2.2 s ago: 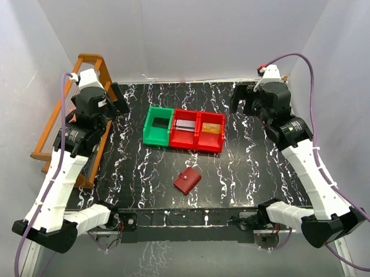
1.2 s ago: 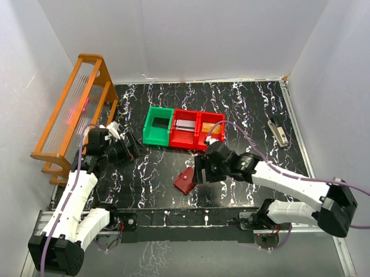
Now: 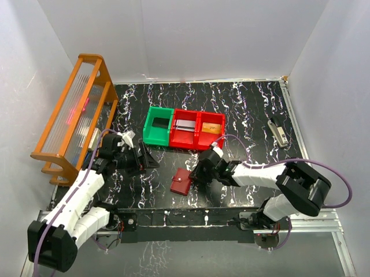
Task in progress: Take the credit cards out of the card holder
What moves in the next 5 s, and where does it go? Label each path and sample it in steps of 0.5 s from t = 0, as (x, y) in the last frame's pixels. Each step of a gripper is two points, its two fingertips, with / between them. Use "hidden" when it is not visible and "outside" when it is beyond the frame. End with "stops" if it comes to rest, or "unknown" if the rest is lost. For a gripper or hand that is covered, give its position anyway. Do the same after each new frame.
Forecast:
red leather card holder: (182, 182) (183, 185) (187, 185) (189, 185) (188, 186) (187, 185) (187, 184) stops
robot's left gripper: (147, 171)/(158, 165) (148, 162)/(159, 155) (168, 175)/(180, 173) (181, 182)/(190, 183) (179, 184)/(184, 185) (180, 184)/(184, 184) (177, 182)/(186, 183) (178, 180)/(184, 181) (173, 181)/(180, 182) (174, 178)/(184, 180) (167, 177)/(177, 179)
robot's right gripper: (191, 177)/(192, 177) (191, 179)/(192, 179) (195, 178)/(196, 178) (197, 179)/(199, 179) (192, 179)/(198, 182) (193, 185)/(196, 187) (193, 183)/(193, 183) stops

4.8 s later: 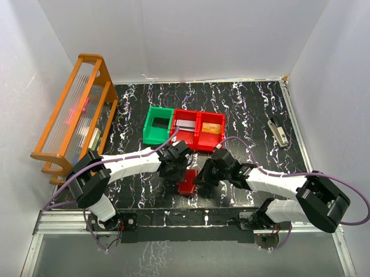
robot's left gripper: (170, 178)/(179, 180) (169, 177)/(176, 179) (173, 178)/(178, 179) (178, 178)/(178, 178) (178, 172)/(178, 172) (181, 172)/(181, 172) (187, 172)/(187, 172) (173, 177)/(173, 177) (162, 183)/(162, 183) (163, 185)/(163, 185) (166, 185)/(166, 185)
robot's right gripper: (194, 182)/(194, 182) (194, 182)/(194, 182) (194, 182)/(194, 182) (193, 182)/(195, 183) (192, 176)/(201, 179) (189, 176)/(196, 179) (201, 175)/(210, 179) (198, 171)/(203, 174) (193, 182)/(198, 184) (187, 182)/(192, 184) (174, 183)/(181, 185)

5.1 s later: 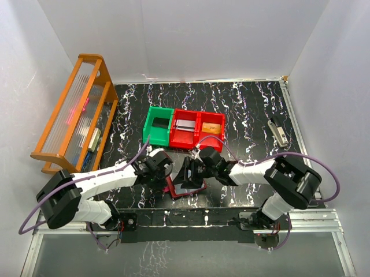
robot's left gripper: (164, 187)/(164, 187) (161, 185)/(174, 182) (164, 186)/(171, 184) (170, 184)/(170, 184) (171, 184)/(171, 184) (170, 183)/(179, 181) (170, 183)/(177, 182) (173, 181)/(175, 181) stops
robot's right gripper: (173, 183)/(180, 186) (178, 186)/(181, 187) (180, 185)/(183, 186) (190, 167)/(195, 169) (192, 178)/(193, 178) (186, 186)/(187, 186) (186, 185)/(187, 185) (194, 168)/(198, 170) (201, 175)/(205, 176) (201, 180)/(205, 181) (199, 178)/(203, 179)

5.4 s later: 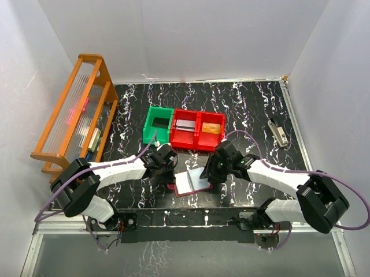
robot's right gripper: (201, 177)/(207, 179) (198, 177)/(203, 179) (195, 178)/(200, 180) (193, 176)/(199, 178) (196, 176)/(202, 178) (197, 175)/(203, 177) (198, 175)/(204, 177) (198, 178)/(201, 179) (195, 178)/(199, 179) (188, 176)/(191, 177) (184, 178)/(187, 179)

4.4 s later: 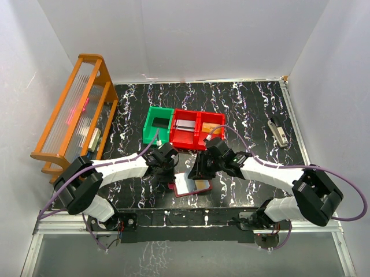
red leather card holder: (192, 182) (192, 182) (192, 182) (192, 182) (194, 182) (199, 183) (200, 184) (202, 184) stops
robot's left gripper: (173, 182)/(175, 182) (173, 182)/(175, 182) (171, 183)/(174, 183) (168, 179)/(177, 178) (180, 183)/(187, 180) (183, 187)/(188, 185) (188, 179)/(194, 177) (187, 191)/(189, 190) (189, 186)/(189, 186) (187, 184)/(187, 184) (187, 184)/(187, 184)
robot's right gripper: (189, 177)/(192, 177) (184, 178)/(187, 179) (185, 178)/(189, 179) (186, 177)/(190, 179) (189, 181)/(192, 183) (194, 185)/(197, 186) (196, 185)/(198, 187) (196, 185)/(198, 186) (196, 179)/(199, 181) (199, 182)/(202, 184) (198, 185)/(200, 186)

